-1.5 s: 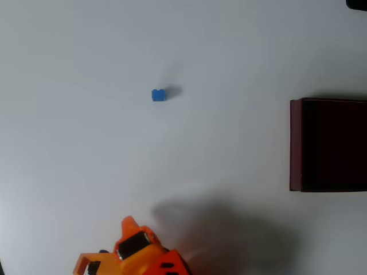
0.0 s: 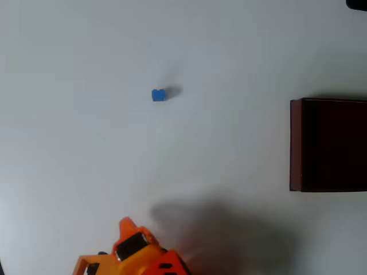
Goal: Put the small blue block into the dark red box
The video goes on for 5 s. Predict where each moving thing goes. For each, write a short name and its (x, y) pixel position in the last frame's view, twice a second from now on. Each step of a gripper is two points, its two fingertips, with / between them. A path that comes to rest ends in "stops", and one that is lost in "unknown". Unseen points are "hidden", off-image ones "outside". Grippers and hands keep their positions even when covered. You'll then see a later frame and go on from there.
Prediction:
gripper: (130, 223)/(129, 222) (127, 215)/(125, 209) (137, 179)/(136, 162) (134, 144)/(134, 123) (146, 121)/(148, 98) (145, 109)/(147, 88) (154, 108)/(157, 87) (157, 107)/(159, 87) (156, 104)/(158, 86) (162, 107)/(163, 103) (233, 140)/(236, 137)

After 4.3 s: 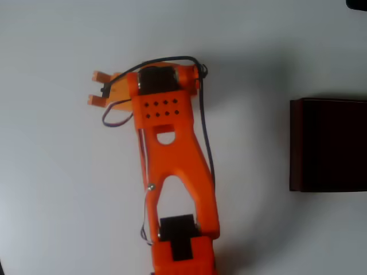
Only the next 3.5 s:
gripper: (162, 107)/(162, 103) (189, 115)/(190, 111) (287, 171)/(291, 169) (334, 166)/(346, 161) (316, 171)/(332, 163) (209, 180)/(210, 178) (153, 208)/(153, 208) (148, 215)/(148, 215)

